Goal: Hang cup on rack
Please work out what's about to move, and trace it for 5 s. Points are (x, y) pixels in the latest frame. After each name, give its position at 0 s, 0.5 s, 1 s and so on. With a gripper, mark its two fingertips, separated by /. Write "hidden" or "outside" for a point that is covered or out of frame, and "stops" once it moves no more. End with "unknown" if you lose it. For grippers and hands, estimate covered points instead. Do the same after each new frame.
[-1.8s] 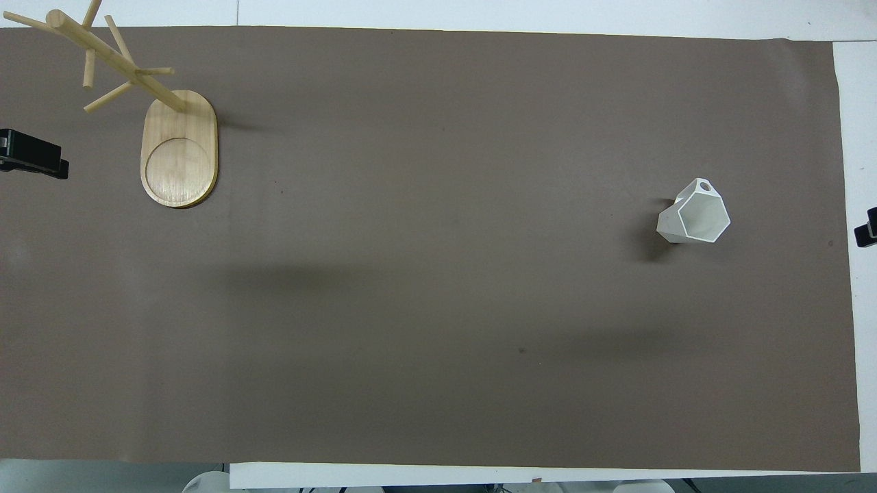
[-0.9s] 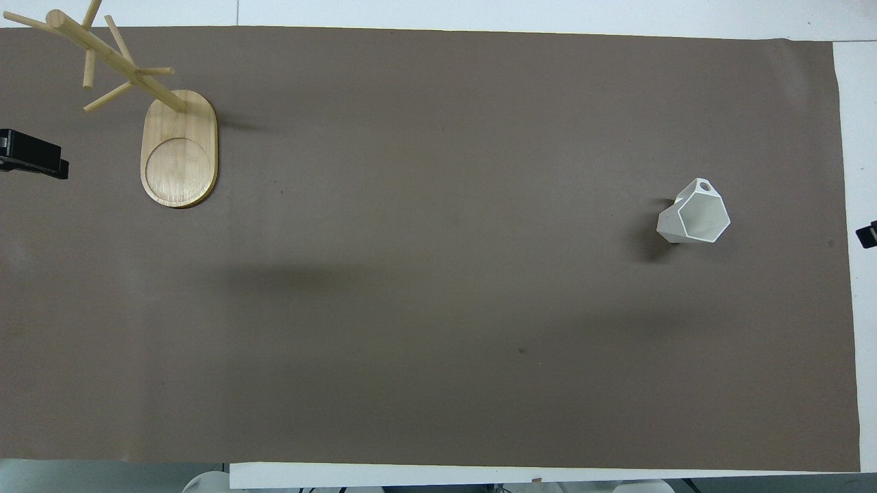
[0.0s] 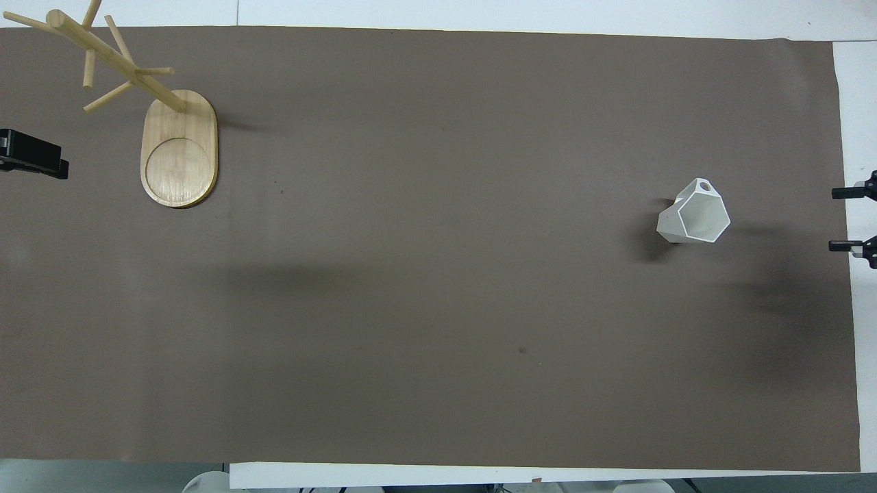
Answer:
white faceted cup: (695, 214) (695, 214) (695, 214) (695, 214) (695, 214) (694, 214) (693, 216) (692, 218) (686, 218) (643, 187) (532, 148)
robot's left gripper: (57, 169)/outside (57, 169)/outside (57, 169)/outside (57, 169)/outside (57, 169)/outside (57, 170)/outside (45, 173)/outside (27, 171)/outside (32, 168)/outside (42, 164)/outside (78, 144)/(3, 159)
robot's right gripper: (834, 195)/(831, 244) (767, 193)/(766, 242) (725, 200)/(727, 248) (711, 209)/(711, 256) (699, 201)/(698, 249) (690, 203)/(689, 251) (687, 205)/(685, 252) (678, 202)/(676, 250) (668, 208)/(667, 247) (628, 174)/(629, 216) (501, 134)/(496, 177)

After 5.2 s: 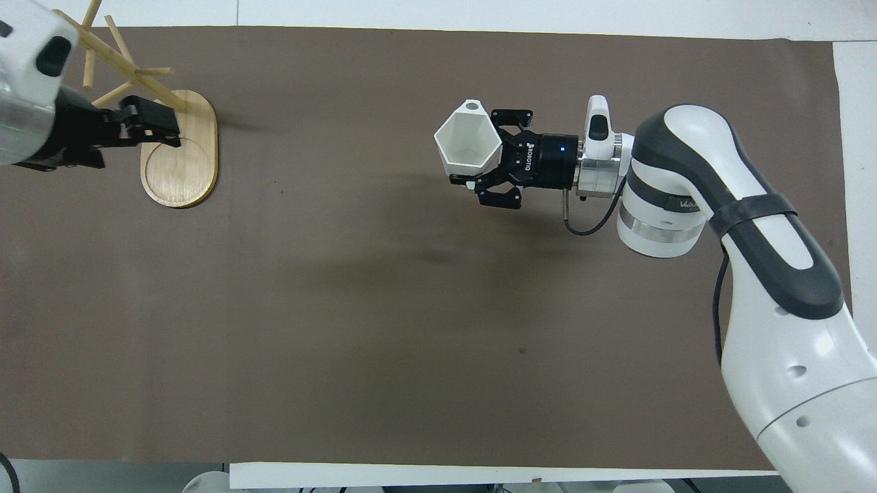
white faceted cup: (467, 140) (408, 144) (396, 149) (396, 150) (391, 151) (388, 145) (367, 117) (319, 85) (276, 108) (252, 120) (214, 98)
robot's left gripper: (169, 138)/(98, 158) (320, 147)/(258, 182) (373, 146)/(318, 182) (371, 160)/(346, 176) (361, 167)/(358, 169) (360, 160)/(358, 162) (339, 145)/(336, 147) (315, 100)/(313, 102) (255, 136)/(254, 138) (234, 145)/(233, 146) (200, 118)/(200, 120)
robot's right gripper: (457, 133)/(450, 176) (403, 135)/(389, 181) (391, 141)/(375, 186) (392, 141)/(375, 186) (389, 144)/(372, 189) (409, 124)/(387, 179) (530, 98)/(518, 157) (621, 118)/(614, 173) (695, 115)/(682, 170) (791, 128)/(750, 169) outside/(864, 224)

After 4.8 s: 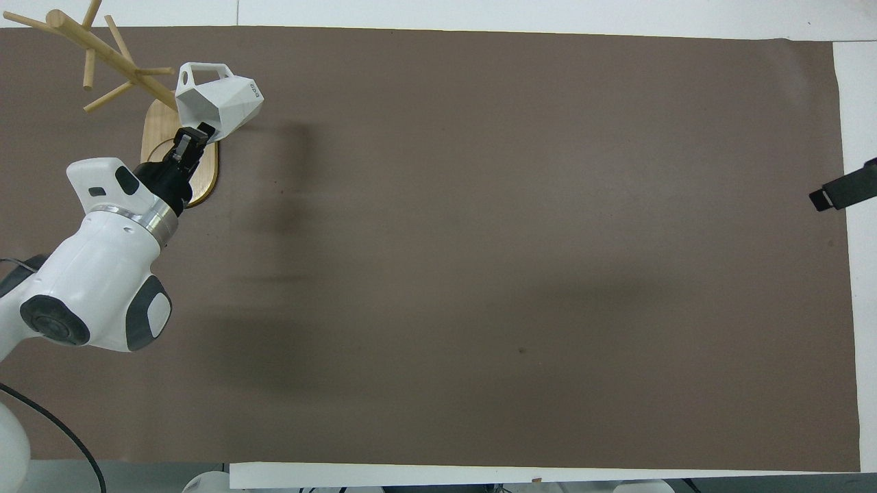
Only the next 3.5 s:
white faceted cup: (218, 101) (207, 91) (193, 93) (176, 94) stops
robot's left gripper: (204, 125)/(203, 127) (194, 115)/(194, 117) (182, 117)/(182, 119) (154, 106)/(151, 128) (135, 86)/(123, 136) (120, 127)/(97, 179) (103, 155)/(47, 198) (57, 192)/outside
robot's right gripper: outside/(827, 205) outside/(875, 242) outside/(861, 237) stops

